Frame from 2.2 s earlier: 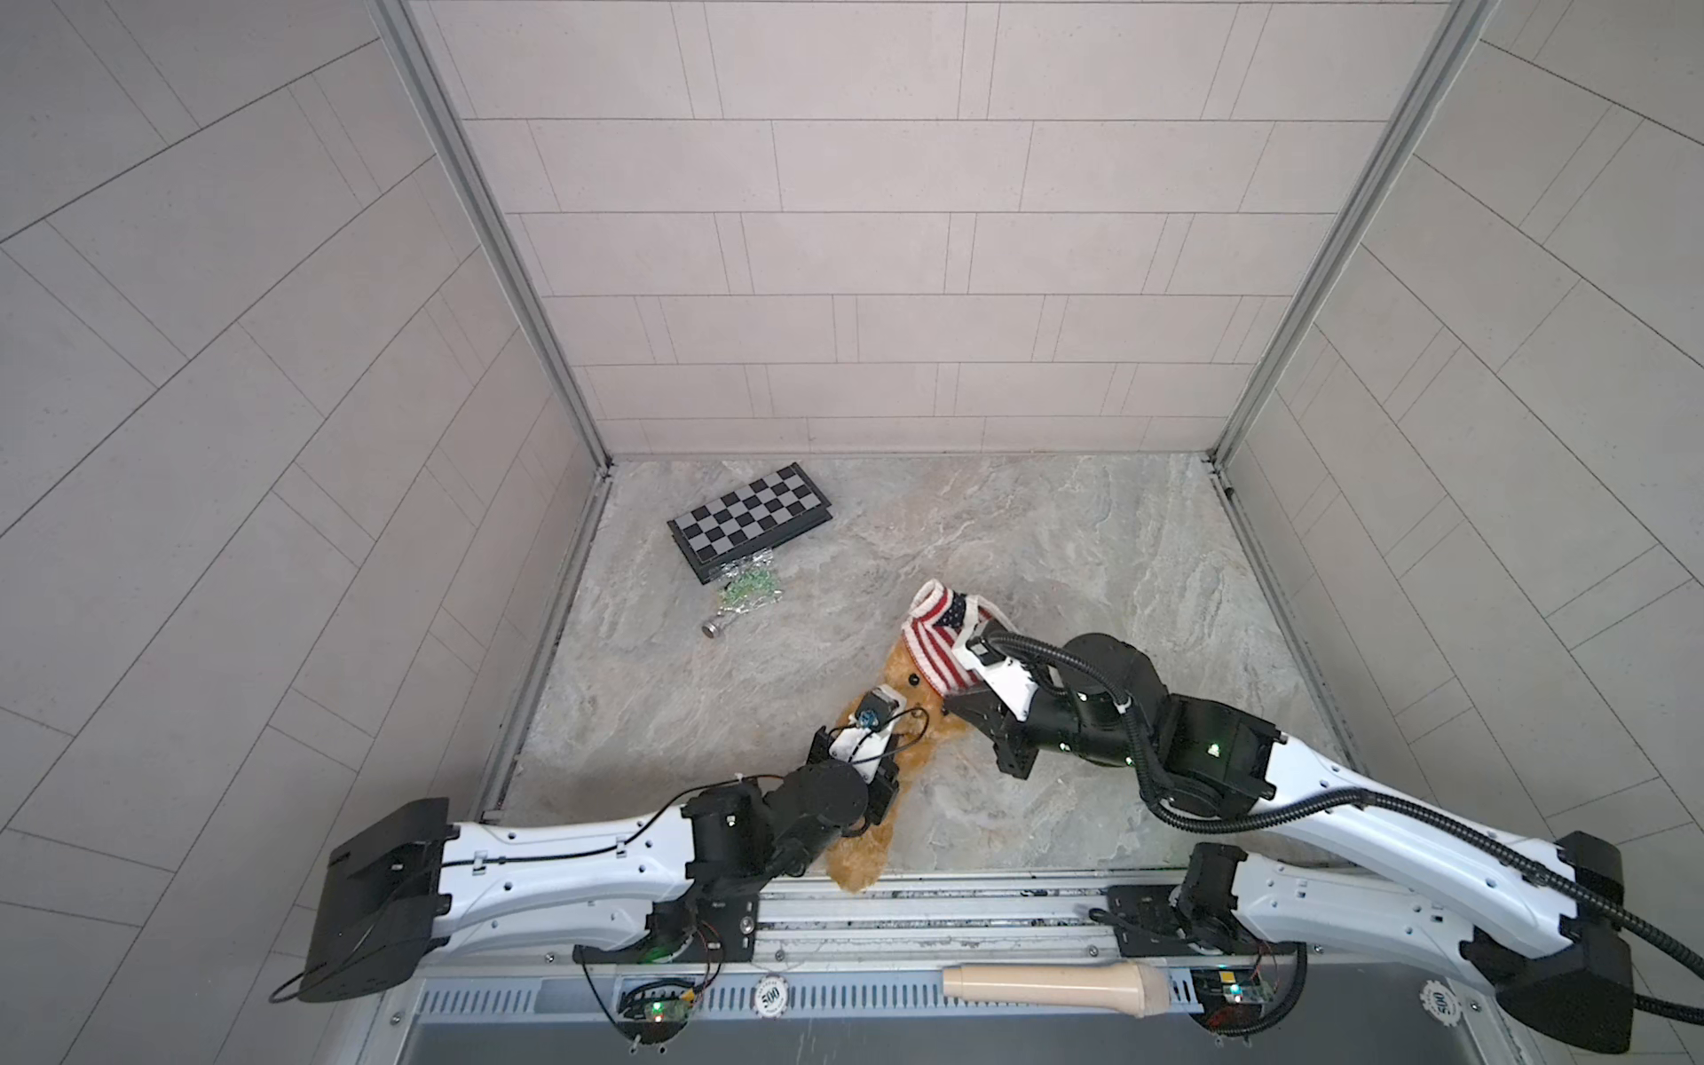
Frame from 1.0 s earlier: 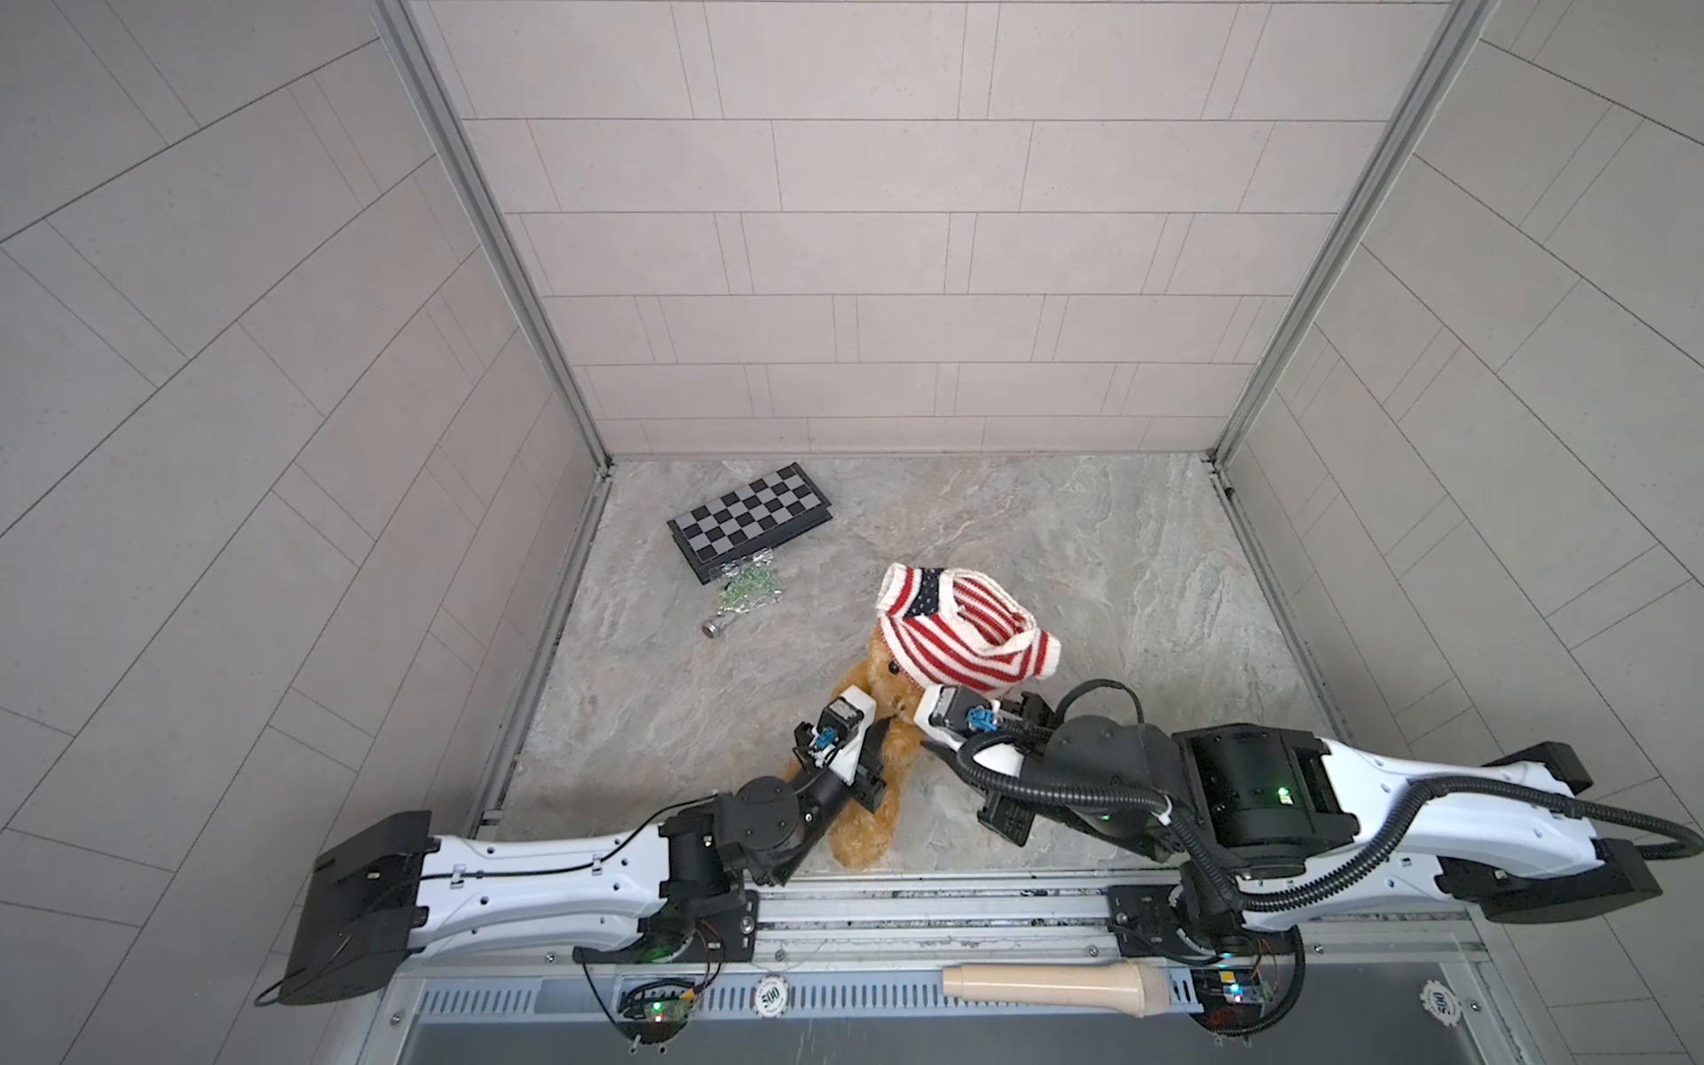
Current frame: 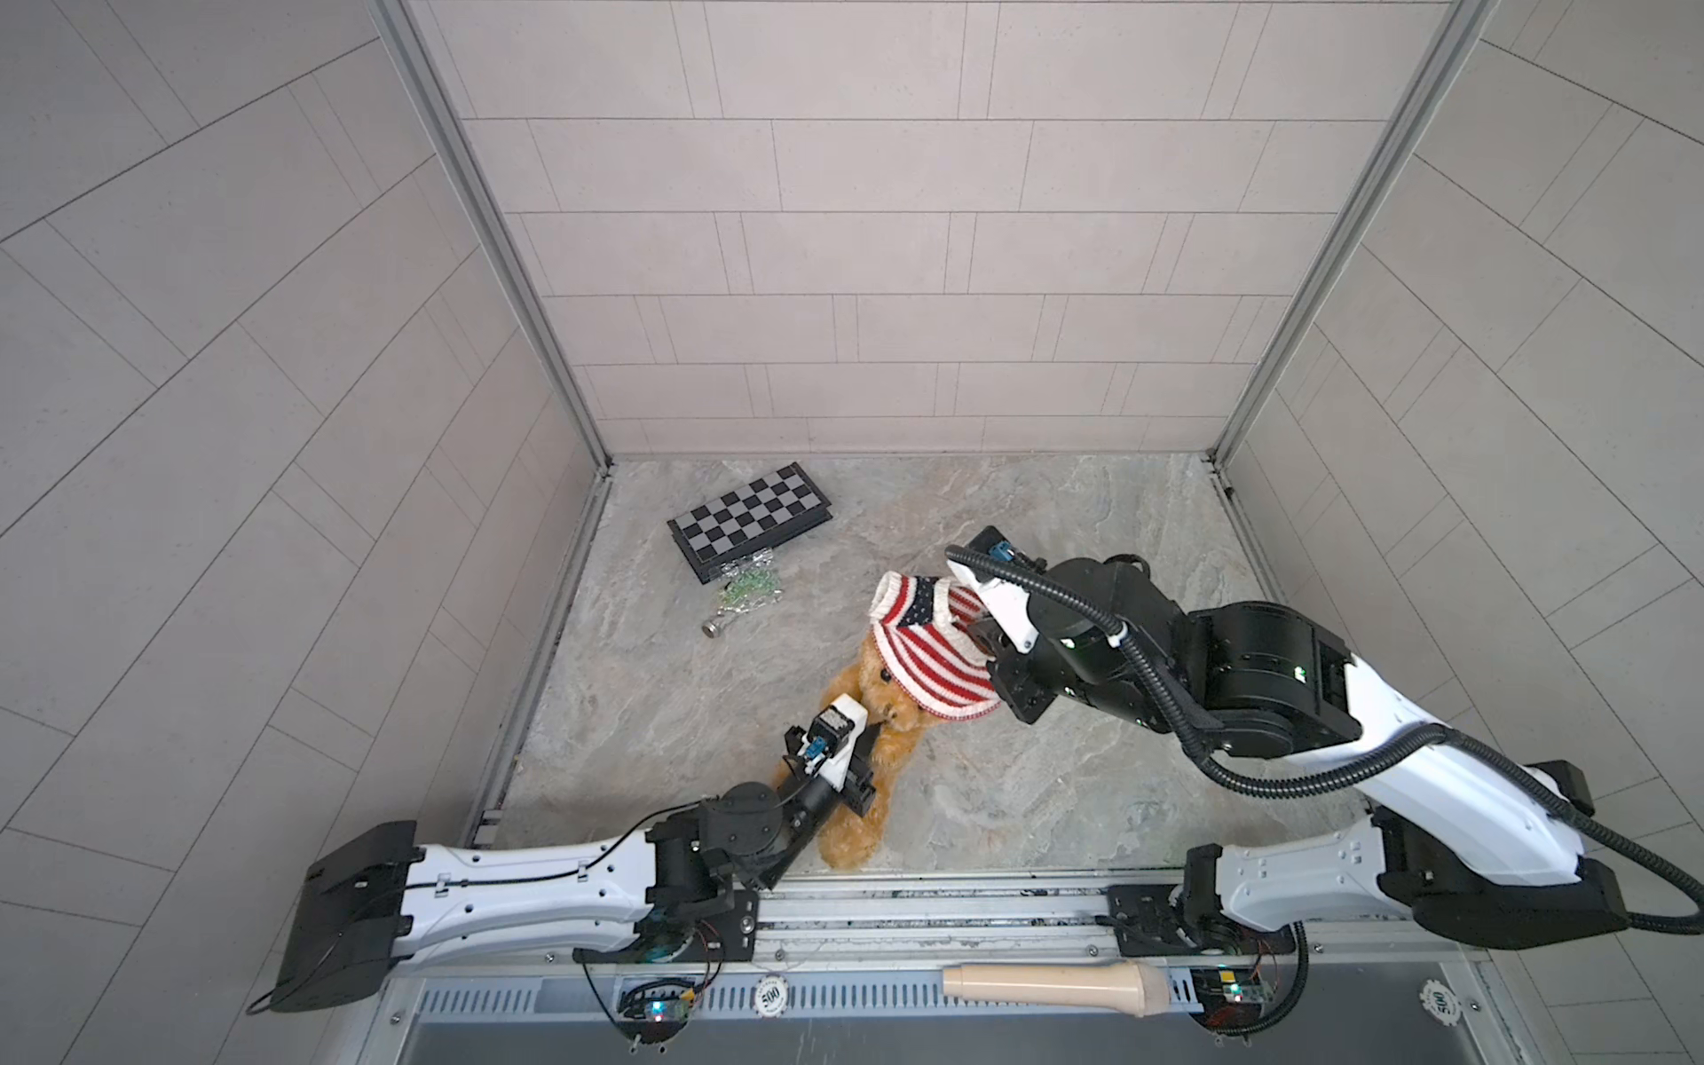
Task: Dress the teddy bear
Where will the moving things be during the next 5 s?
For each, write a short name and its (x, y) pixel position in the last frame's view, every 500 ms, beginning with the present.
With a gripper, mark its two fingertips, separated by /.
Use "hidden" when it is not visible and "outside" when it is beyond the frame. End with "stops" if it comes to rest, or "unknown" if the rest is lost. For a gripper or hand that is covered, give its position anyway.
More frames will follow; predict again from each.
brown teddy bear: (889, 716) (889, 723) (891, 726) (894, 729) (892, 736) (892, 743) (896, 746) (921, 727) (949, 685) (933, 675) (929, 672)
red and white striped sweater: (940, 644) (947, 653) (954, 659) (960, 665) (955, 681) (957, 693) (964, 699) (992, 688) (1014, 669) (989, 659) (982, 656)
left gripper: (825, 714)/(881, 730) (825, 718)/(884, 736) (825, 721)/(882, 740) (825, 724)/(883, 742) (827, 726)/(884, 745) (826, 730)/(882, 751) (832, 733)/(888, 755) (849, 717)/(903, 744) (870, 682)/(908, 708) (916, 651)/(927, 661) (939, 643)/(947, 653)
right gripper: (967, 628)/(977, 620) (955, 639)/(966, 631) (964, 640)/(974, 632) (958, 645)/(969, 637) (935, 681)/(945, 671) (927, 696)/(938, 686) (938, 698)/(948, 686) (971, 695)/(979, 680) (997, 673)/(1005, 660) (981, 660)/(989, 650) (974, 661)/(982, 650)

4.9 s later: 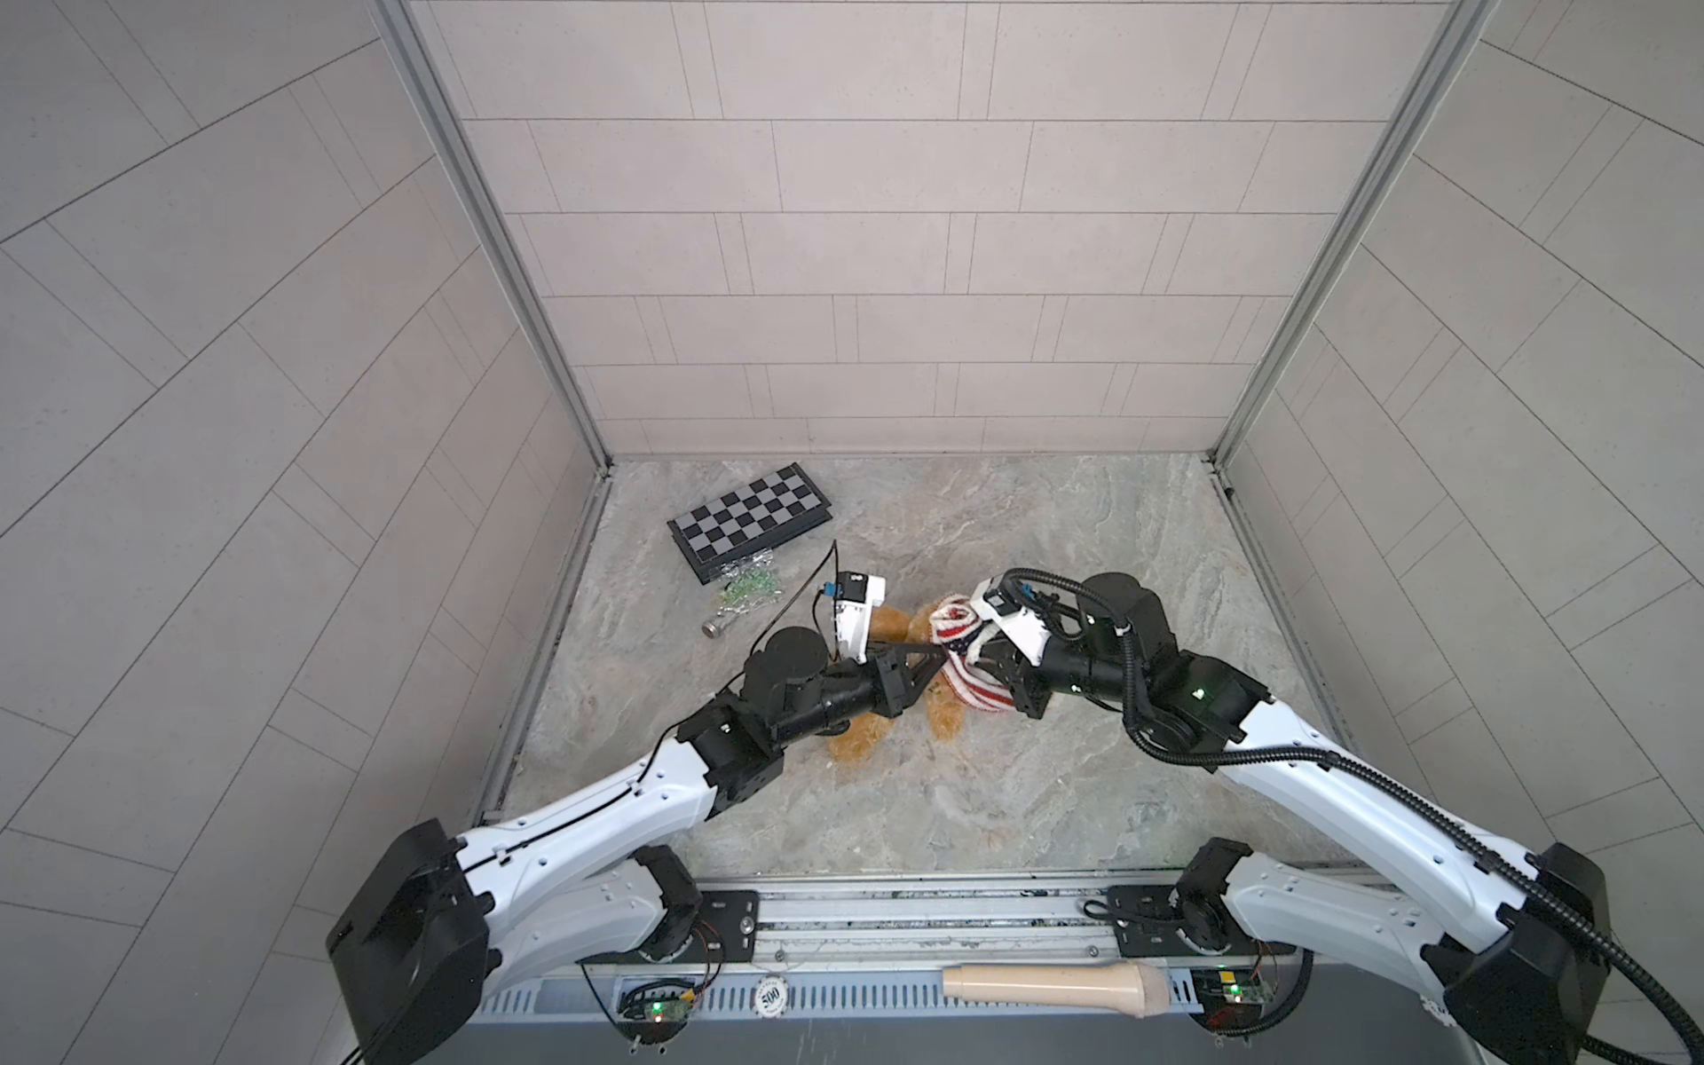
brown teddy bear: (929, 671) (926, 676) (923, 676) (921, 677) (919, 681) (914, 685) (908, 684) (919, 639) (929, 615) (935, 623) (937, 628)
red and white striped sweater: (983, 655) (980, 658) (965, 658) (955, 658) (952, 659) (948, 661) (940, 655) (958, 625) (971, 613) (974, 628) (972, 642)
left gripper: (940, 644)/(948, 655) (937, 636)/(945, 647) (909, 645)/(914, 652) (892, 657)/(896, 662) (892, 667)/(897, 673) (892, 663)/(897, 670) (889, 655)/(892, 663) (933, 660)/(937, 668) (958, 671)/(963, 679) (955, 691)/(960, 699) (942, 706)/(948, 711)
right gripper: (975, 660)/(983, 650) (972, 663)/(980, 652) (970, 661)/(978, 652) (970, 660)/(978, 652) (970, 662)/(978, 654) (966, 666)/(974, 658) (958, 660)/(967, 652) (970, 632)/(977, 624) (980, 617)/(985, 609) stops

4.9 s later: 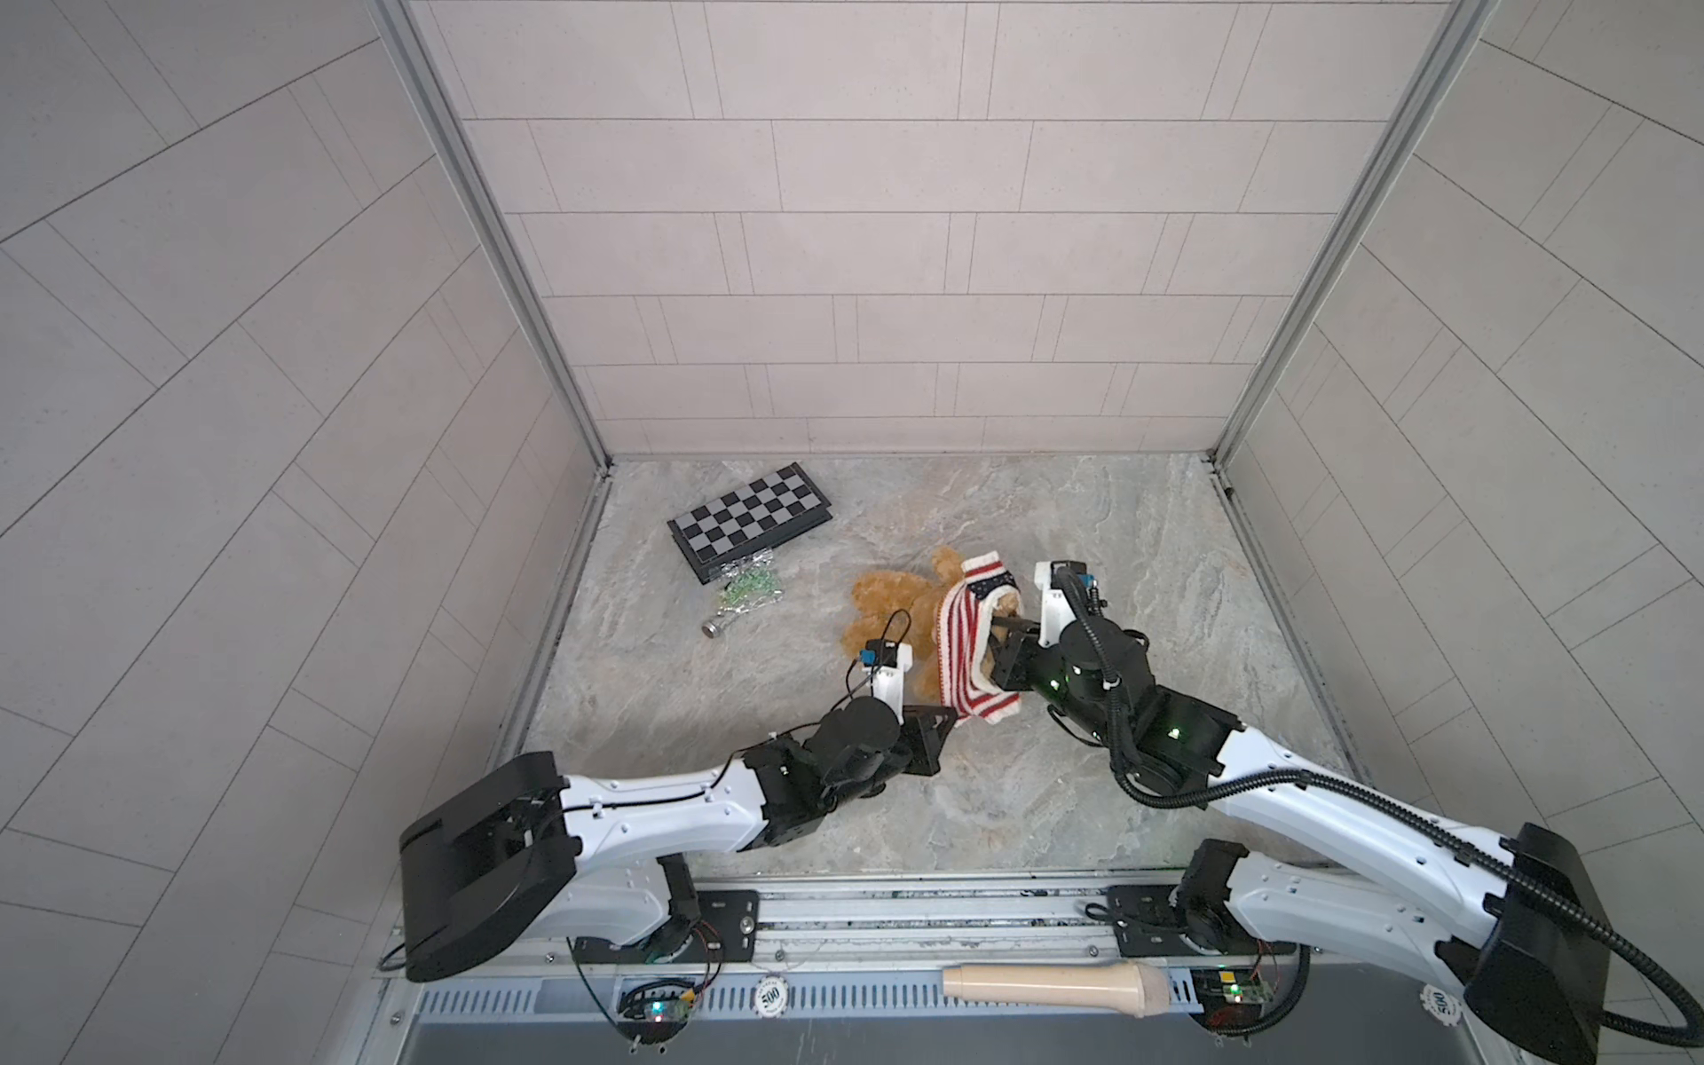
brown teddy bear: (940, 628) (919, 623) (915, 633) (912, 639) (906, 648) (898, 667) (900, 672) (899, 684) (894, 701) (899, 701) (909, 680)
red and white striped sweater: (977, 639) (956, 639) (954, 644) (952, 645) (945, 646) (935, 656) (938, 661) (938, 667) (933, 671) (929, 668) (939, 654)
left gripper: (953, 706)/(958, 714) (924, 687)/(929, 695) (932, 685)/(939, 695) (926, 680)/(933, 690) (902, 659)/(908, 669) (900, 631)/(908, 645) (900, 623)/(907, 645) (892, 619)/(895, 633) (867, 623)/(870, 631) (862, 637)/(864, 645) (868, 644)/(871, 653)
right gripper: (993, 626)/(998, 618) (975, 634)/(983, 626) (971, 635)/(979, 626) (969, 638)/(977, 627) (966, 643)/(974, 634) (959, 650)/(967, 641) (962, 659)/(970, 648) (963, 667)/(974, 652) (966, 675)/(985, 653) (975, 667)/(997, 650) (978, 651)/(999, 635)

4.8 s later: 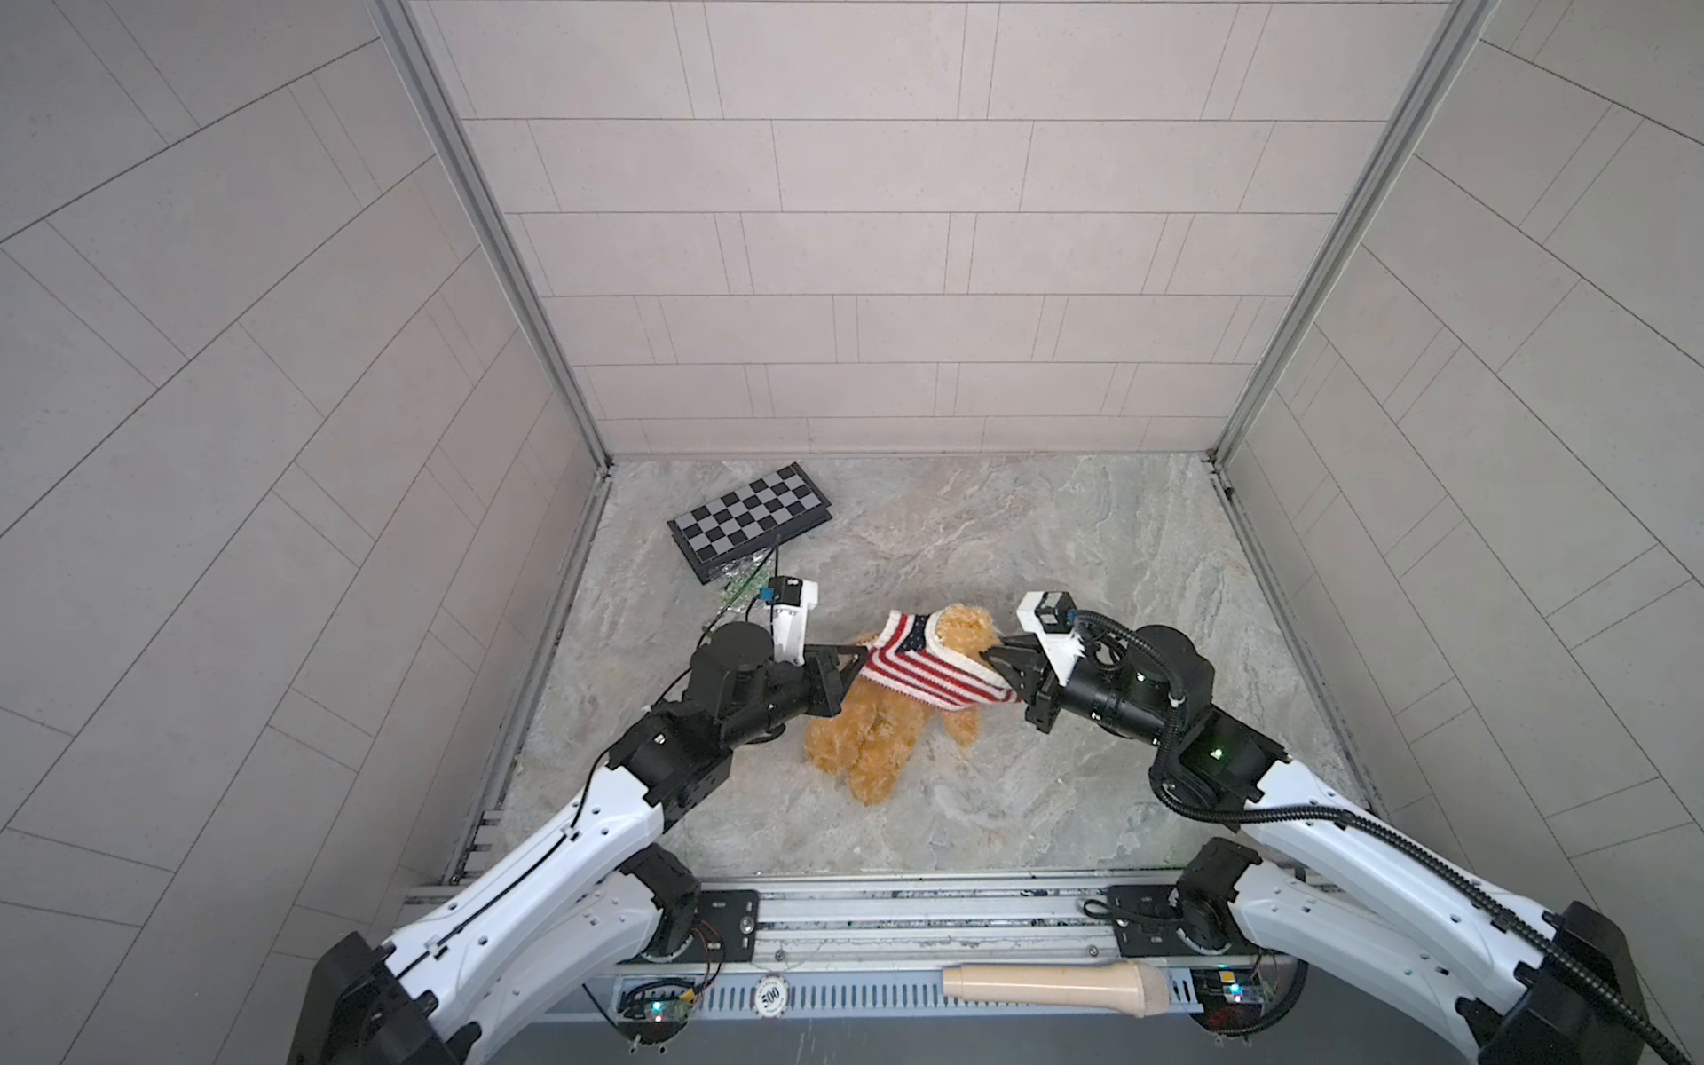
brown teddy bear: (903, 698) (921, 644) (932, 623) (932, 626) (935, 627) (946, 623) (952, 620) (958, 606) stops
red and white striped sweater: (929, 663) (958, 636) (964, 620) (964, 628) (964, 634) (962, 635) (959, 638) (972, 624) stops
left gripper: (865, 644)/(868, 652) (873, 644)/(876, 655) (956, 692)/(958, 700) (950, 675)/(952, 683) (941, 664)/(943, 672) (923, 668)/(925, 674) (916, 669)/(919, 675) (954, 672)/(960, 680) (986, 679)/(991, 687) (992, 687)/(999, 695) (964, 686)/(971, 694)
right gripper: (977, 655)/(998, 639) (980, 642)/(1001, 628) (983, 620)/(993, 615) (979, 625)/(988, 618) (981, 628)/(989, 620) (993, 627)/(1001, 619) stops

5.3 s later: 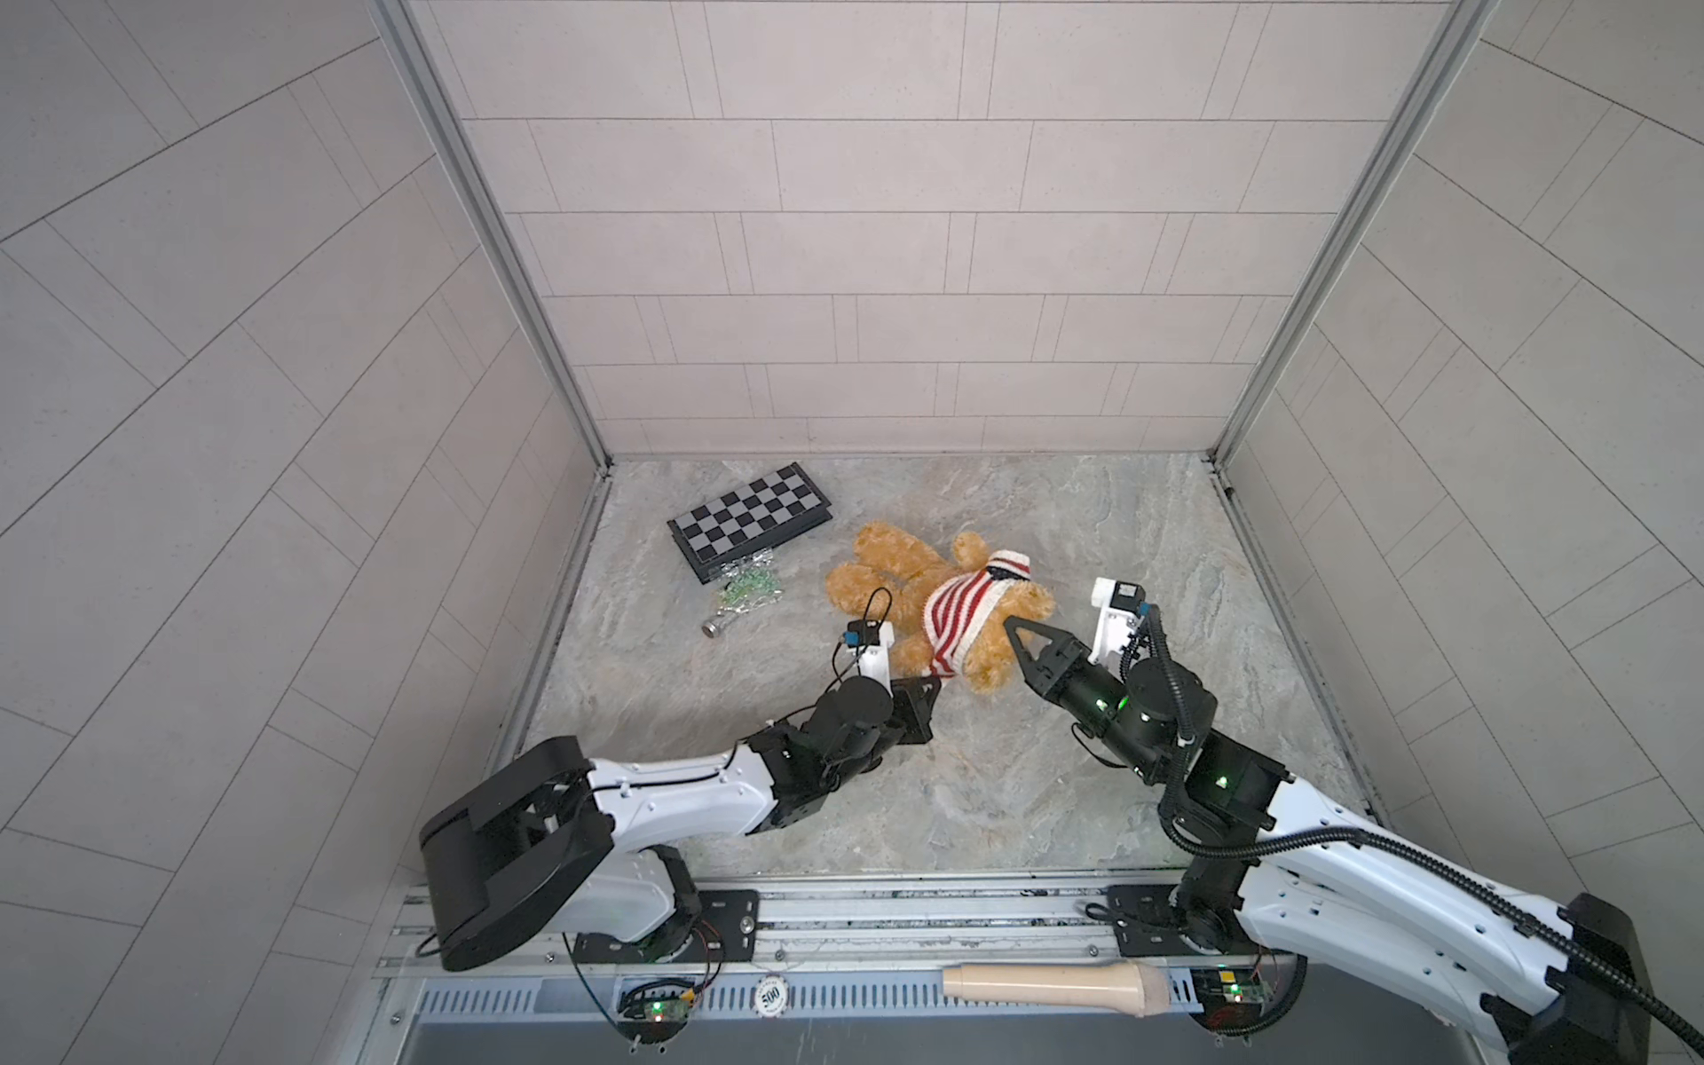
brown teddy bear: (940, 602) (947, 602) (925, 610) (900, 620) (901, 622) (909, 633) (925, 654) (934, 675) (926, 711) stops
red and white striped sweater: (967, 610) (968, 608) (945, 611) (919, 618) (919, 619) (922, 626) (925, 643) (929, 660) (923, 693) (923, 685) (907, 684)
left gripper: (937, 674)/(942, 682) (942, 690)/(946, 698) (923, 675)/(927, 684) (904, 654)/(909, 665) (908, 650)/(913, 660) (893, 650)/(896, 658) (871, 650)/(876, 660) (883, 634)/(888, 644) (925, 628)/(935, 645) (924, 626)/(926, 641) (879, 621)/(879, 630)
right gripper: (1004, 623)/(1012, 615) (1000, 608)/(1007, 600) (980, 602)/(985, 594) (956, 610)/(964, 602) (956, 611)/(964, 603) (961, 619)/(966, 611) (974, 637)/(980, 629) (988, 666)/(993, 658) (982, 691)/(989, 683) stops

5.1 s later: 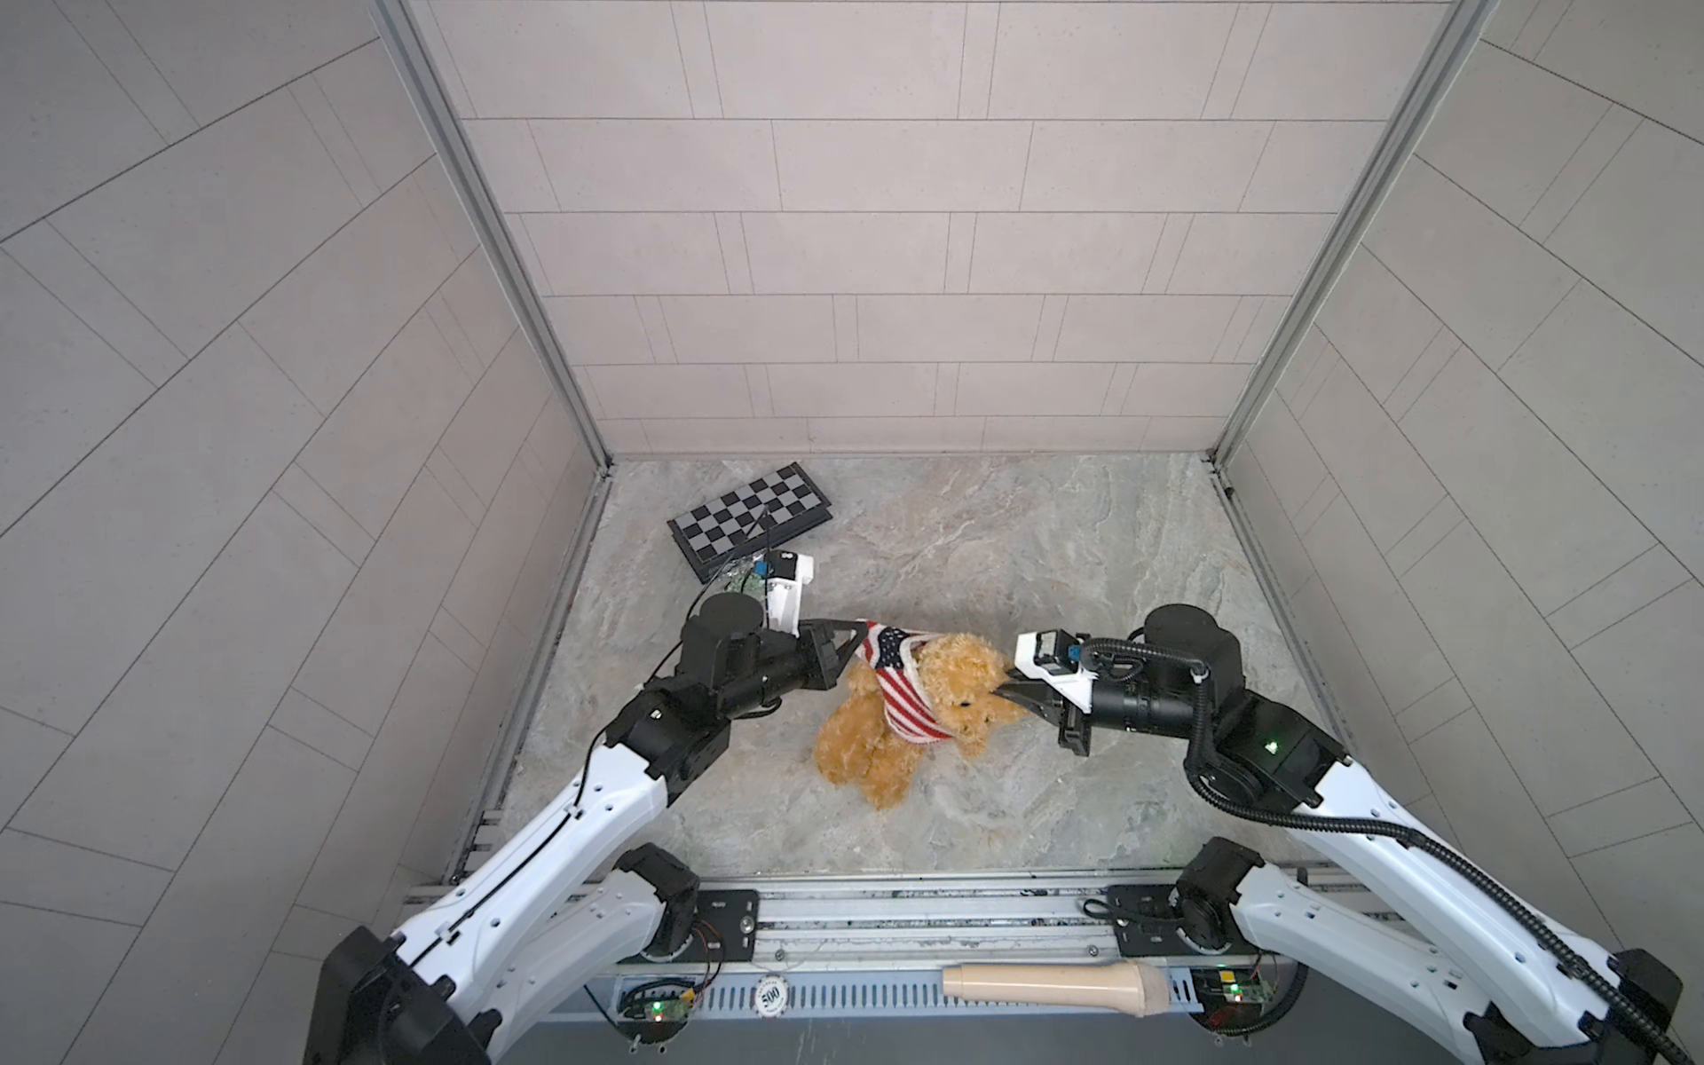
left gripper: (868, 620)/(868, 628) (874, 641)/(874, 652) (865, 659)/(868, 670) (877, 656)/(881, 667) (904, 661)/(909, 672) (913, 669)/(918, 679) (892, 671)/(895, 682) (905, 670)/(911, 682) (914, 666)/(922, 682) (907, 663)/(914, 679) (873, 652)/(876, 660)

